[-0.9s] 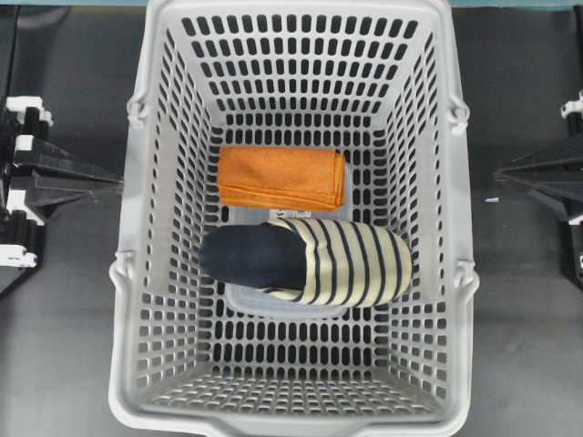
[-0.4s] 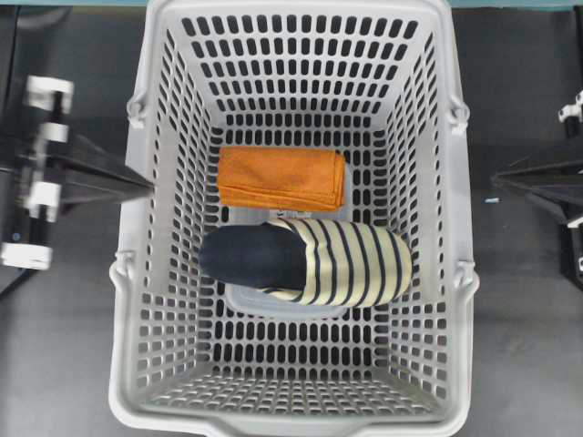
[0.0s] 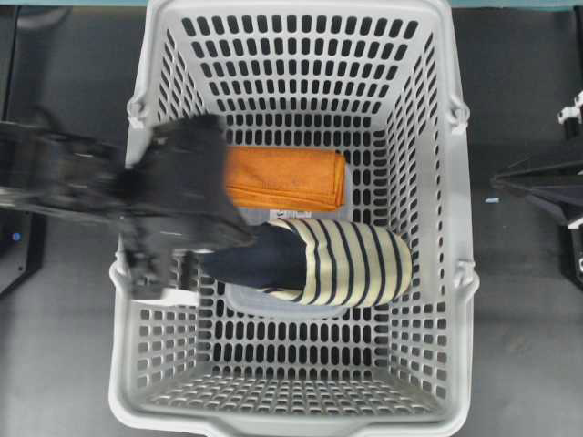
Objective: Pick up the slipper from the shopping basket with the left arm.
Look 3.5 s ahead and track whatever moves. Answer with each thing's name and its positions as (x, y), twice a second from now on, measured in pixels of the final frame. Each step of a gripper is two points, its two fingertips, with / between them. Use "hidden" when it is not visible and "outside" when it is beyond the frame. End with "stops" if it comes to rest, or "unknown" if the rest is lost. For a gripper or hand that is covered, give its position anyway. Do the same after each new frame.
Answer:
striped slipper with navy insole: (306, 261) (306, 261) (306, 261) (302, 263) (291, 250) (290, 244) (292, 241) (293, 239)
robot's left gripper: (258, 232)/(257, 239) (331, 237)/(325, 287) (340, 242)/(332, 311) (333, 264)/(332, 274) (335, 244)/(333, 256) (342, 236)/(340, 248) (343, 227)/(342, 239) (343, 227)/(342, 239)

